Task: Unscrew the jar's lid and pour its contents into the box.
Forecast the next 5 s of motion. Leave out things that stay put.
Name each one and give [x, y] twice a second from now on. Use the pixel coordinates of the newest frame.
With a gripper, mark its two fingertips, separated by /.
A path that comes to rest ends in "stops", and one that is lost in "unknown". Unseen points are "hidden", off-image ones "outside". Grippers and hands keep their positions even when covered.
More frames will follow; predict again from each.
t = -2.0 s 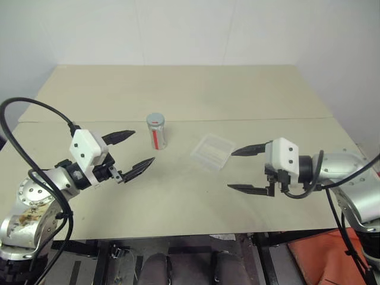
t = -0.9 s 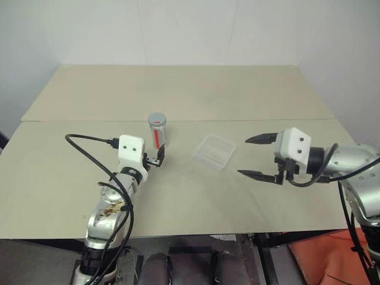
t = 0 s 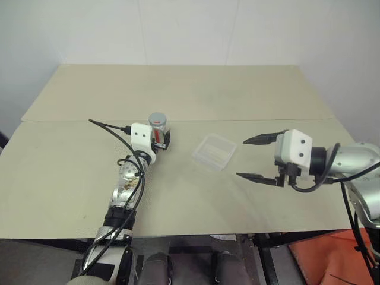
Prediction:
silver jar with red stripe: [159, 134] [157, 131] [145, 125] [170, 135] [179, 142] [178, 143] [177, 142] [177, 143] [176, 160] [173, 163] [168, 148]
gray lid with red arrow: [157, 119] [156, 117] [144, 110] [167, 119] [178, 125] [176, 127] [176, 126] [176, 127] [175, 144] [172, 147] [166, 132]
left gripper: [146, 128]/[169, 130] [149, 124]/[164, 125] [140, 116]/[156, 121] [170, 128]/[179, 140] [180, 134]/[189, 146] [180, 135]/[190, 147] [180, 134]/[189, 146] [179, 134]/[187, 148] [179, 149]/[186, 167] [177, 151]/[183, 170] [170, 139]/[178, 153]
right gripper: [243, 142]/[236, 173] [242, 142]/[236, 175] [227, 131]/[216, 164] [177, 103]/[161, 132] [171, 109]/[154, 132] [169, 114]/[161, 127] [172, 110]/[159, 134] [167, 118]/[160, 138] [161, 137]/[164, 161] [161, 136]/[165, 167] [170, 115]/[159, 145]

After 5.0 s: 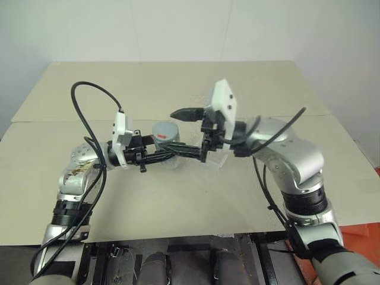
right gripper: [170, 115]/[159, 145] [165, 113]/[149, 139] [168, 117]/[154, 143] [174, 120]/[161, 146] [176, 115]/[164, 143] [169, 108]/[154, 136] [159, 108]/[143, 133] [166, 111]/[150, 136] [178, 114]/[163, 139] [193, 108]/[177, 131] [167, 109]/[151, 135]

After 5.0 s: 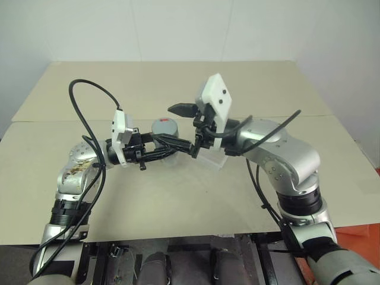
right gripper: [167, 109]/[151, 135] [164, 112]/[147, 136] [189, 110]/[173, 134] [179, 108]/[164, 135] [171, 109]/[157, 137] [165, 115]/[153, 138] [163, 116]/[153, 135] [163, 117]/[153, 137] [163, 117]/[153, 139] [162, 119]/[153, 140] [163, 120]/[155, 141]

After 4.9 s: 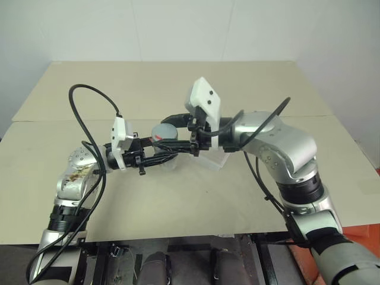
silver jar with red stripe: [166, 150] [168, 157] [165, 159] [156, 136] [160, 126] [186, 93] [218, 117] [214, 111] [190, 116] [163, 126] [138, 135]
gray lid with red arrow: [164, 133] [177, 120] [192, 105] [236, 124] [250, 147] [252, 151] stops
small brown pellet: hidden hidden hidden hidden hidden hidden [221, 162] [228, 156] stops
left gripper: [169, 140]/[178, 154] [172, 148]/[180, 162] [168, 151]/[177, 164] [157, 128]/[169, 139] [159, 118]/[172, 128] [187, 91]/[194, 81] [223, 116]/[228, 116] [221, 111]/[227, 111] [193, 114]/[202, 114] [161, 121]/[173, 123] [129, 129]/[154, 131]
right gripper: [160, 123]/[152, 144] [174, 110]/[165, 129] [189, 94]/[179, 114] [234, 118]/[223, 127] [253, 138]/[238, 145] [255, 130]/[239, 145] [250, 126]/[235, 143] [248, 127]/[234, 145] [249, 128]/[234, 147] [249, 130]/[235, 149] [250, 131]/[235, 151]

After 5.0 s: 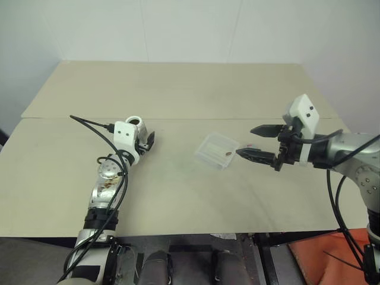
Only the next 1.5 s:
left gripper: [129, 129]/[154, 131] [125, 138]/[151, 142] [113, 143]/[138, 158] [102, 147]/[115, 176]
right gripper: [250, 131]/[235, 151] [250, 135]/[236, 156] [255, 141]/[241, 161] [259, 138]/[246, 160]

